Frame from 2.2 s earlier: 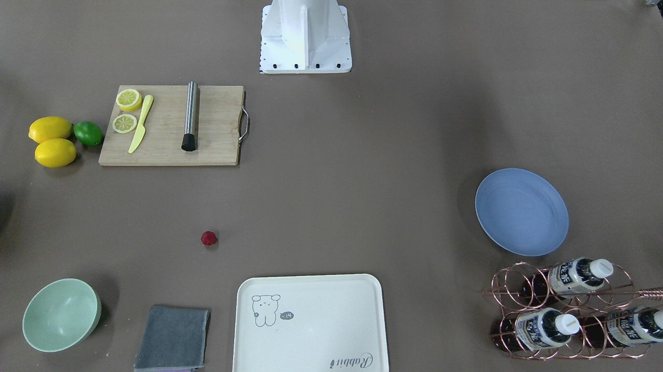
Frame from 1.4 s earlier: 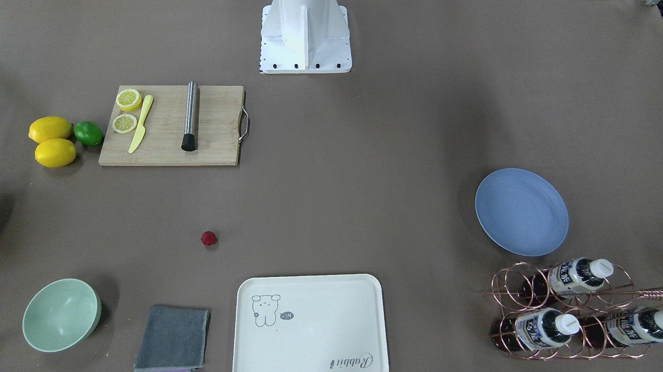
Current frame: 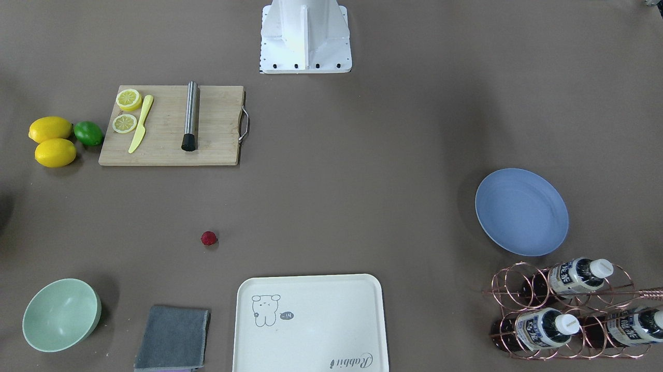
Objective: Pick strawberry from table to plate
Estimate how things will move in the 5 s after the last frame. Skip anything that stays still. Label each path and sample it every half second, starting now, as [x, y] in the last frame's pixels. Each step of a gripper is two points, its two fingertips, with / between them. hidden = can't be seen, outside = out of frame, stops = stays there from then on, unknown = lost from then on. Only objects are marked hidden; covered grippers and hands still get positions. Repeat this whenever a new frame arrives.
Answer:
blue plate: [522, 212] [522, 212] [522, 212] [522, 212] [522, 212] [522, 212] [521, 210] [519, 208] [517, 206] [510, 205] [474, 198]
robot's left gripper: outside outside outside outside outside [628, 186]/[591, 178] [586, 199]/[553, 193] [569, 204]/[539, 198] [554, 204]/[547, 203] [557, 203]/[555, 203] [532, 200]/[531, 200]
robot's right gripper: outside outside outside outside outside outside outside outside outside stops

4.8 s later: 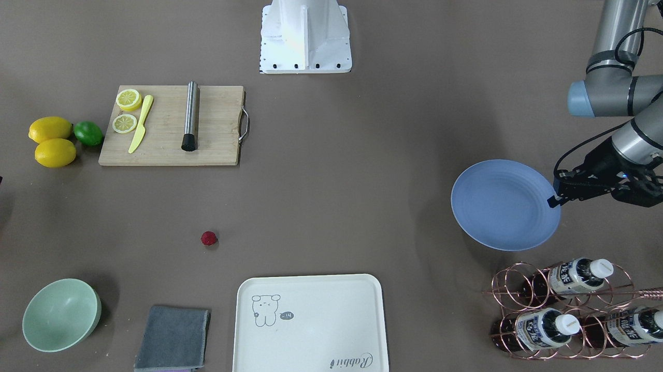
blue plate: [506, 205] [427, 189] [376, 176] [327, 163] [301, 160] [304, 168] stops
robot's left gripper: [549, 205]/[548, 204] [476, 186]/[474, 186] [395, 169]/[394, 169] [348, 147]/[346, 147] [344, 154]/[342, 154] [350, 159]/[345, 159] [372, 156]/[340, 153] [378, 158]/[346, 155] [394, 166]/[362, 162] [401, 169]/[369, 166] [402, 170]/[369, 166]
robot's right gripper: outside [15, 192]/outside [79, 204]/[30, 205] [144, 225]/[101, 226] [171, 227]/[130, 229] [191, 220]/[151, 221] [206, 219]/[166, 221] [220, 230]/[182, 232] [220, 232]/[189, 233] [219, 237]/[190, 237] [217, 240]/[197, 240]

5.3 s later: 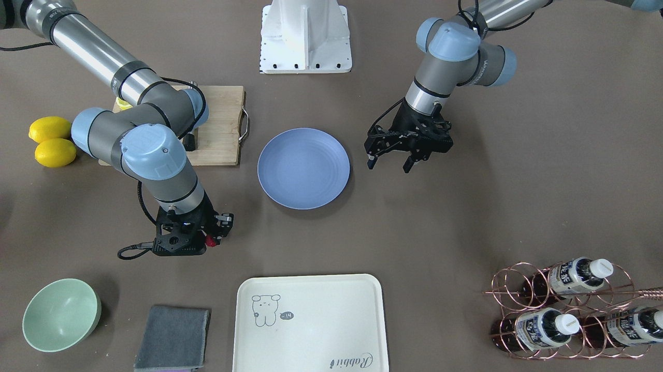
red strawberry: [210, 241] [234, 211] [259, 180] [279, 158] [289, 159] [298, 160] stops
robot's left gripper: [403, 171]/[371, 167] [449, 182]/[414, 177] [518, 189]/[480, 183] [554, 188]/[515, 180] [570, 189]/[531, 180] [572, 191]/[533, 183] [573, 194]/[534, 186] [573, 193]/[535, 185] [607, 186]/[566, 178] outside/[651, 164] outside
robot's right gripper: [217, 241]/[204, 241] [224, 231]/[210, 232] [259, 182]/[246, 183] [287, 155]/[276, 156] [296, 151]/[285, 152] [304, 161]/[293, 163] [313, 165]/[291, 167] [300, 170]/[262, 170] [193, 167]/[146, 165] [28, 163]/outside outside

